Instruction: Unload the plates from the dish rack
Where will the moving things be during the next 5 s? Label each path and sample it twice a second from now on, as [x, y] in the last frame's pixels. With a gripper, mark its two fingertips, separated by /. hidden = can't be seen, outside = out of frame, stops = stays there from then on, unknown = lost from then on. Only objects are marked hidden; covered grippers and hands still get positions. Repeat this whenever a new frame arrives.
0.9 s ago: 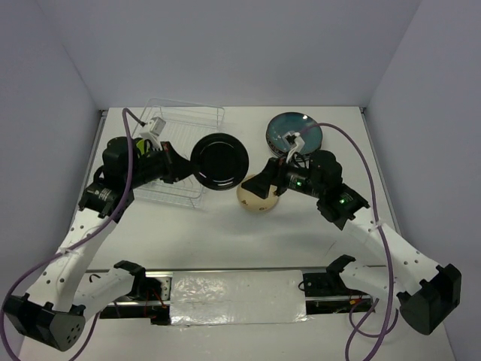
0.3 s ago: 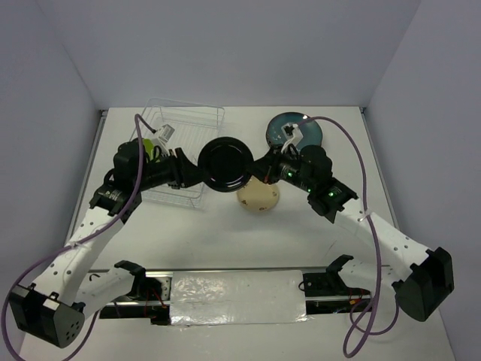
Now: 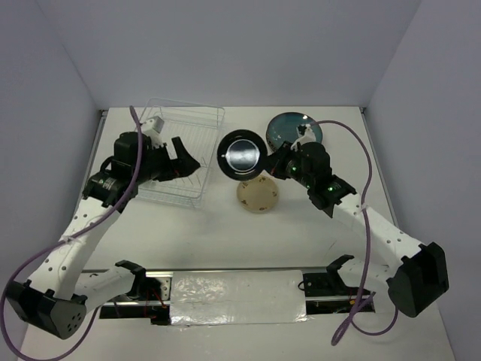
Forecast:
black plate: [242, 155] [253, 173] [260, 189] stops
lime green plate: hidden hidden [147, 161] [147, 161] [147, 161] [147, 160] [147, 155] [169, 132] [216, 161] [244, 169] [262, 177]
robot's left gripper: [176, 168]/[198, 164] [138, 159]/[167, 154] [134, 159]/[163, 155] [117, 150]/[146, 144] [128, 146]/[146, 143] [132, 151]/[139, 150] [134, 152]/[134, 152] [144, 128]/[144, 128] [195, 165]/[195, 165] [171, 158]/[194, 155] [119, 146]/[148, 141]
robot's right gripper: [260, 161]/[260, 161] [273, 184]/[274, 184] [266, 188]/[282, 194] [270, 193]/[291, 195] [267, 194]/[287, 192] [265, 199]/[284, 196] [265, 197]/[284, 195] [255, 194]/[275, 190] [233, 158]/[250, 154] [259, 155]/[260, 155] [275, 176]/[276, 177]

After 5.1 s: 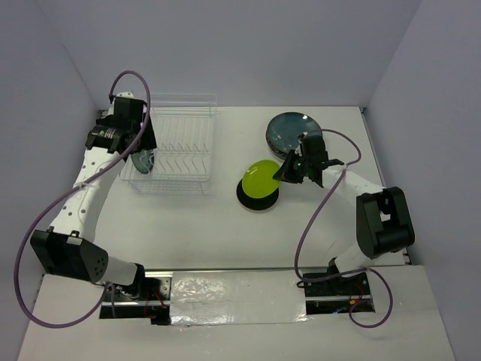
lime green plate: [262, 179] [257, 191] [257, 191] [257, 191] [257, 191] [257, 191] [257, 191] [257, 191] [257, 191] hidden hidden
blue patterned plate: [142, 156] [142, 156] [142, 156] [143, 155] [141, 138] [170, 131] [210, 164] [250, 172] [264, 185] [258, 191] [257, 191]
robot's left gripper: [116, 148]/[145, 143] [108, 154]/[136, 149] [115, 150]/[138, 146] [129, 148]/[131, 148] [122, 145]/[123, 145] [163, 140]/[165, 140] [210, 175]/[211, 175] [194, 164]/[213, 162] [160, 172]/[185, 172] [153, 186]/[178, 187] [120, 188]/[149, 182]
robot's right gripper: [275, 177]/[275, 177] [263, 191]/[284, 190] [267, 189]/[290, 187] [262, 197]/[285, 193] [262, 196]/[285, 192] [235, 180]/[252, 173] [243, 163]/[259, 161] [269, 164]/[269, 164] [280, 179]/[282, 180] [265, 191]/[282, 195] [306, 163]/[335, 165]

